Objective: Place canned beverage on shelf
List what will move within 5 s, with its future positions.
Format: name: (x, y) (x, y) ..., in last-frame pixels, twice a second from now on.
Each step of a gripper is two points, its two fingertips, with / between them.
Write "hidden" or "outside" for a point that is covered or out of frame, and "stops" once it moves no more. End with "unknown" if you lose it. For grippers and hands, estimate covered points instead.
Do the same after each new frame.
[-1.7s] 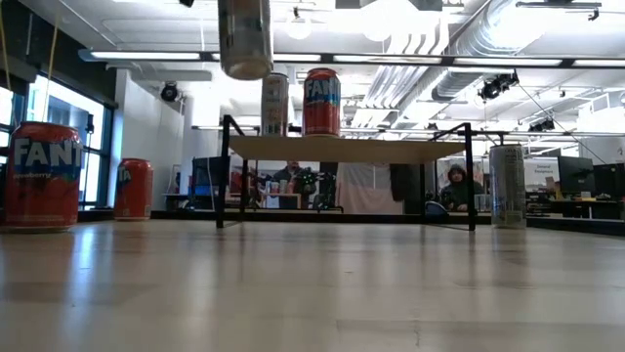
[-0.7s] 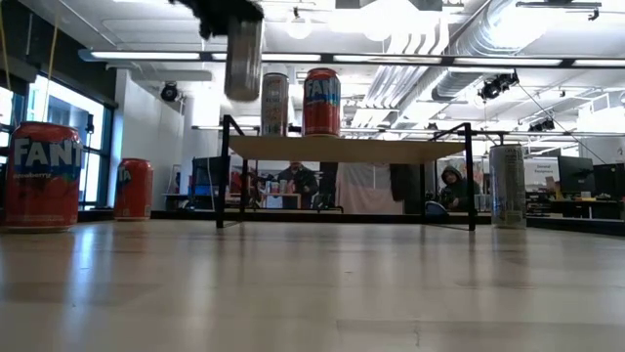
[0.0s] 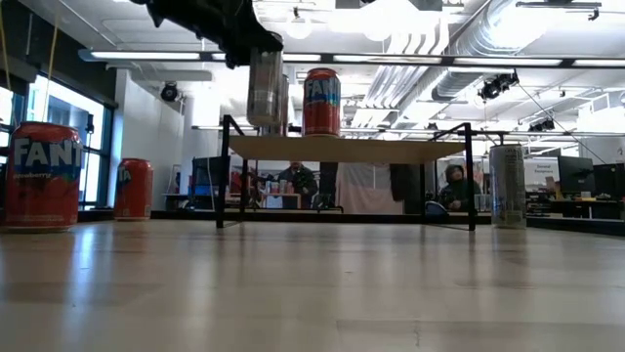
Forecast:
slim silver Celsius can: (266, 79) (268, 85) (271, 91) stops
robot's left gripper: (278, 62)/(281, 50) (284, 78)/(289, 67) (283, 71)/(285, 58) (282, 78)/(285, 67) (280, 79)/(283, 69) (281, 78)/(284, 67) (282, 76)/(286, 65) (283, 77)/(285, 67) (282, 78)/(285, 68) (282, 78)/(285, 66) (283, 75)/(286, 62)

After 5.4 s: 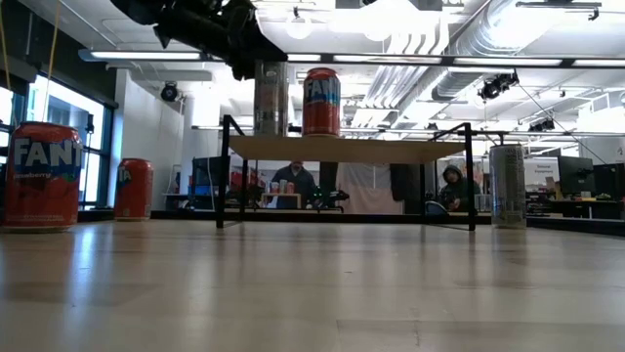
robot's left gripper: (283, 73)/(287, 59) (277, 48)/(280, 32) outside outside outside outside outside outside outside stops
robot's right gripper: (369, 3)/(366, 4) (369, 3)/(366, 4) (394, 22)/(391, 23) outside outside outside outside/(409, 8) outside/(399, 8) outside outside outside

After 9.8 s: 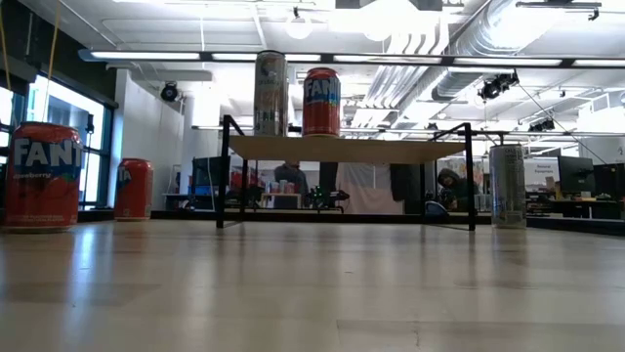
slim silver Celsius can: hidden hidden hidden hidden hidden hidden hidden (570, 89) (453, 118) (435, 139) (420, 161)
robot's right gripper: outside outside outside outside outside outside outside (541, 46)/(524, 76) (458, 100)/(438, 108) (454, 119)/(423, 127) (446, 136)/(405, 140)

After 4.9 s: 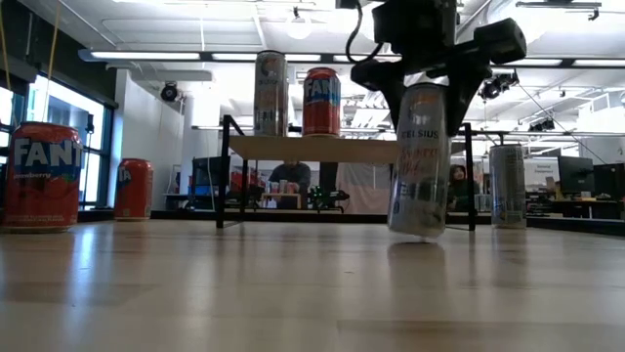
slim silver Celsius can: (421, 160) (416, 163) (412, 165) (409, 166) stops
robot's right gripper: (444, 135)/(403, 139) (439, 135)/(397, 139) (434, 135)/(393, 140) (426, 133)/(391, 140) (431, 132)/(405, 143) (420, 118)/(422, 136) (385, 106)/(416, 122) (384, 123)/(420, 134) (380, 130)/(416, 140) (384, 131)/(418, 140) (389, 132)/(415, 139)

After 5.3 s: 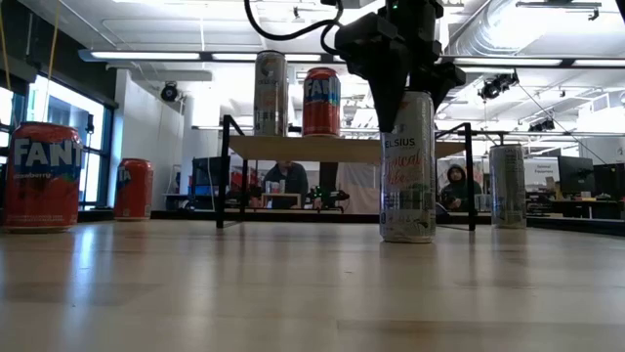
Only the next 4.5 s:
slim silver Celsius can: (407, 166) (406, 103) (380, 14) (388, 0) (401, 15) (396, 52) (392, 78) (386, 85) (381, 91) (381, 94)
robot's left gripper: outside outside outside outside outside outside outside (240, 21)/(242, 3) (240, 18)/outside outside
robot's right gripper: (389, 132)/(415, 139) (392, 66)/(410, 83) outside outside outside (390, 26)/(390, 36) (397, 58)/(397, 69) (388, 65)/(388, 75) (381, 73)/(381, 83) (381, 73)/(382, 83)

